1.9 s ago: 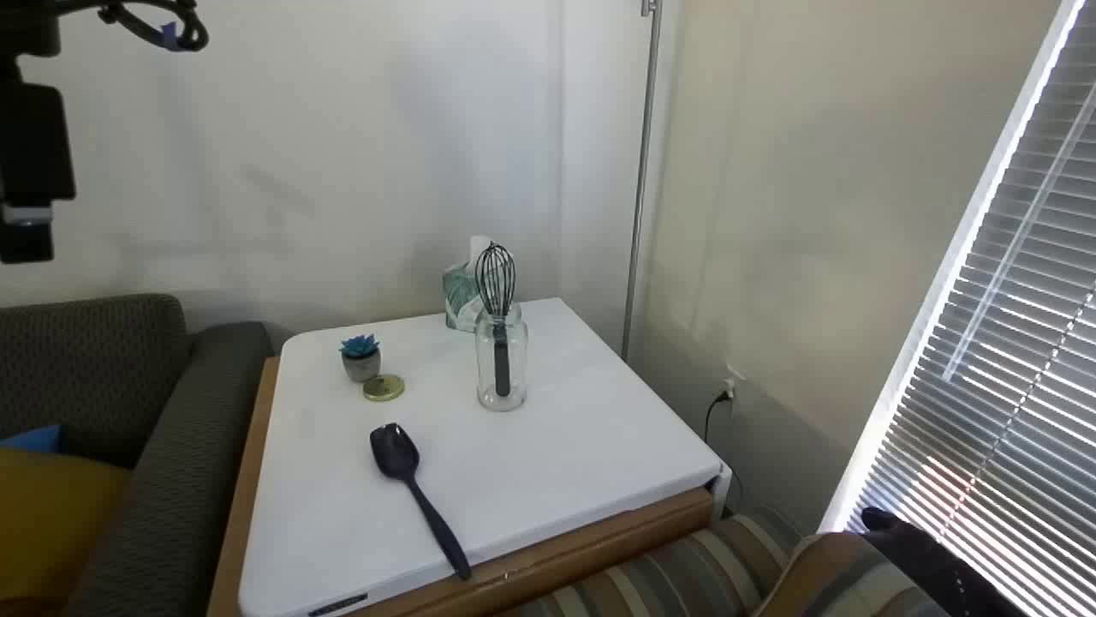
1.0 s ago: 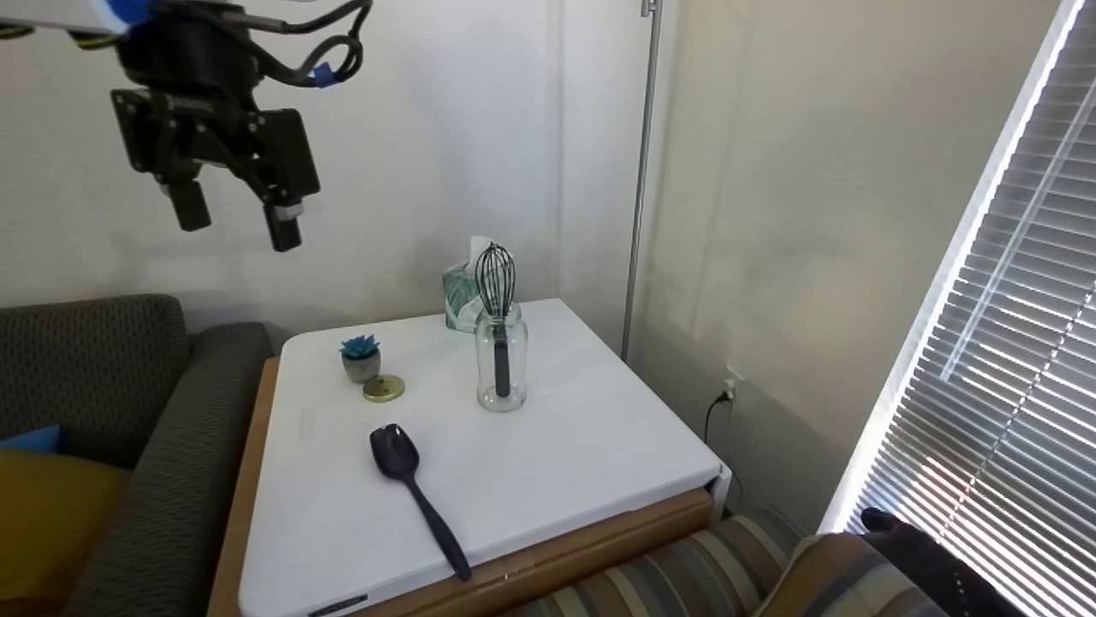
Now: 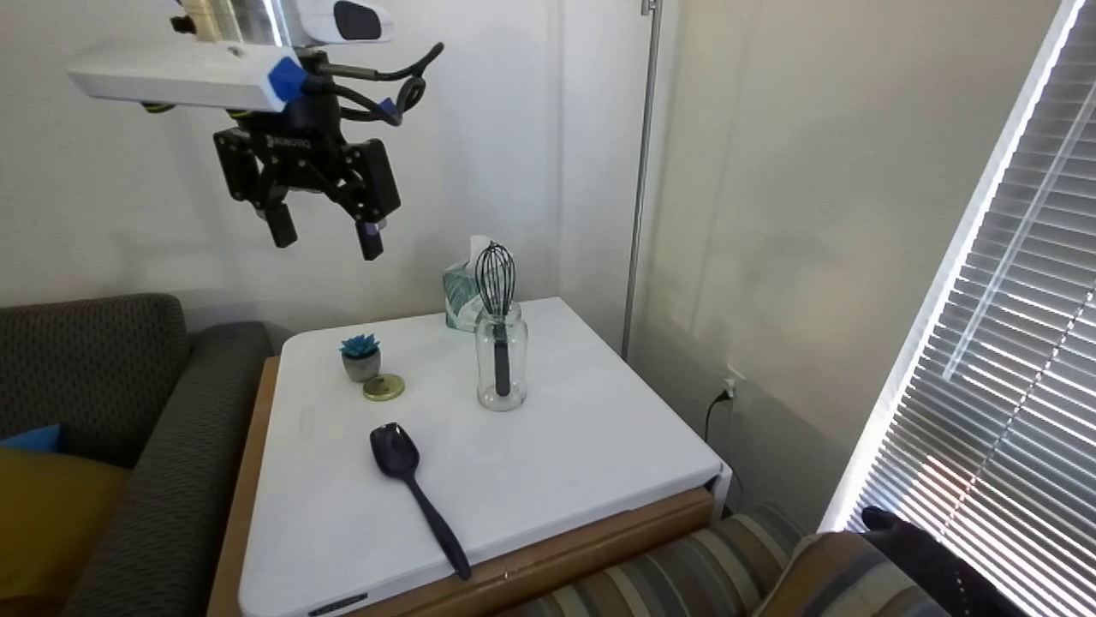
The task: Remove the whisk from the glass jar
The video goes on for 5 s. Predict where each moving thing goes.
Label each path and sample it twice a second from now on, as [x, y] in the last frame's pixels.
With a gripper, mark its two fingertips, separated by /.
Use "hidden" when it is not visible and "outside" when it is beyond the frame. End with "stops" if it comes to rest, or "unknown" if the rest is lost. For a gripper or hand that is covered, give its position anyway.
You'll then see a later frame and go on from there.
black whisk: [498, 322] [498, 322] [498, 322] [498, 322] [498, 322] [496, 323] [490, 315] [484, 303] [482, 280] [487, 243] [473, 223]
gripper: [370, 252]/[289, 243] [463, 252]/[391, 251] [530, 233]/[463, 240] [541, 232]/[479, 239] [529, 258]/[477, 261] [514, 265]/[494, 265] [499, 254]/[496, 254] [497, 246]/[495, 246] [500, 217]/[498, 217] [504, 178]/[502, 179] [504, 132]/[502, 132]

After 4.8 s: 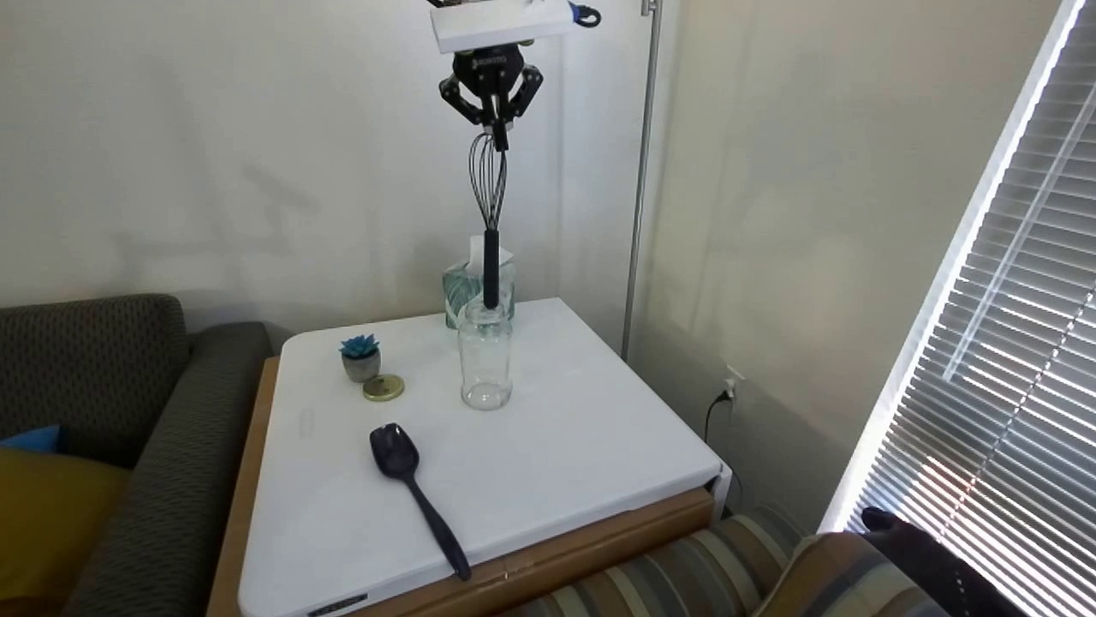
black whisk: [490, 221] [449, 227] [403, 244] [364, 343] [415, 400] [461, 397] [467, 424] [458, 447] [442, 467] [433, 479] [427, 487]
gripper: [504, 150]/[502, 150] [496, 125]/[494, 125] [449, 153]/[447, 152] [428, 260]/[426, 259] [455, 286]/[453, 286] [478, 268]/[476, 269] [470, 311]/[468, 312] [459, 346]/[457, 347] [445, 367]/[443, 368] [435, 375]/[432, 375] [429, 386]/[427, 386]

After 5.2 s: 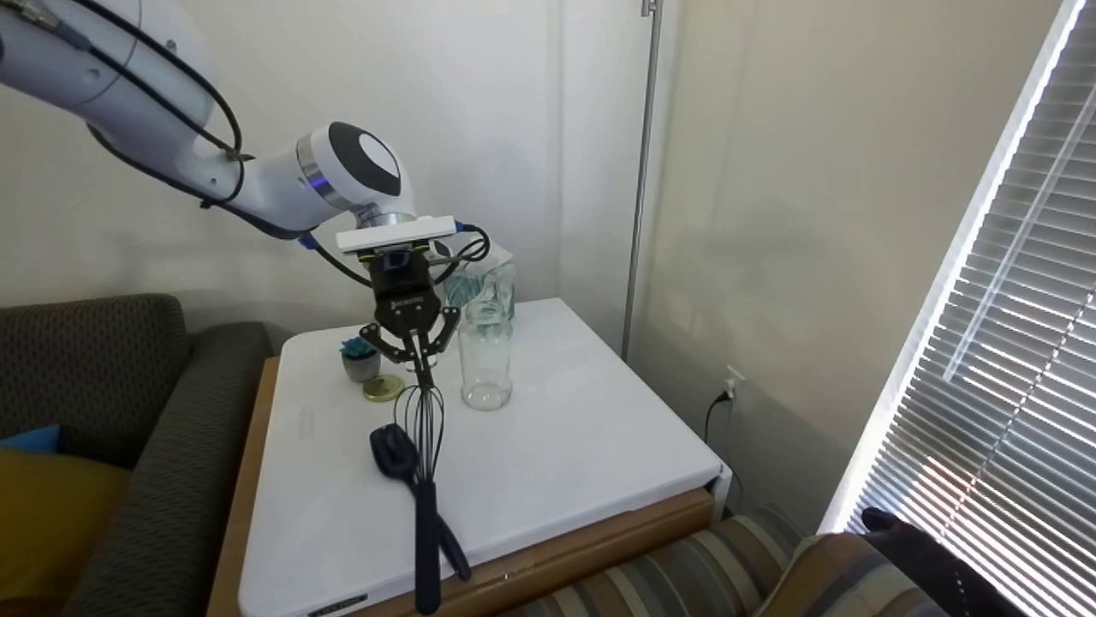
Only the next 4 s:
black whisk: [425, 490] [432, 486] [468, 480] [483, 479] [478, 473] [472, 473] [465, 477] stops
gripper: [430, 386]/[427, 386] [433, 383]/[431, 383] [448, 390]/[446, 391] [452, 400]/[451, 400] [446, 393]/[442, 395] [453, 390]/[426, 405] [462, 372]/[411, 398] [460, 343]/[409, 370] [451, 316]/[401, 336]

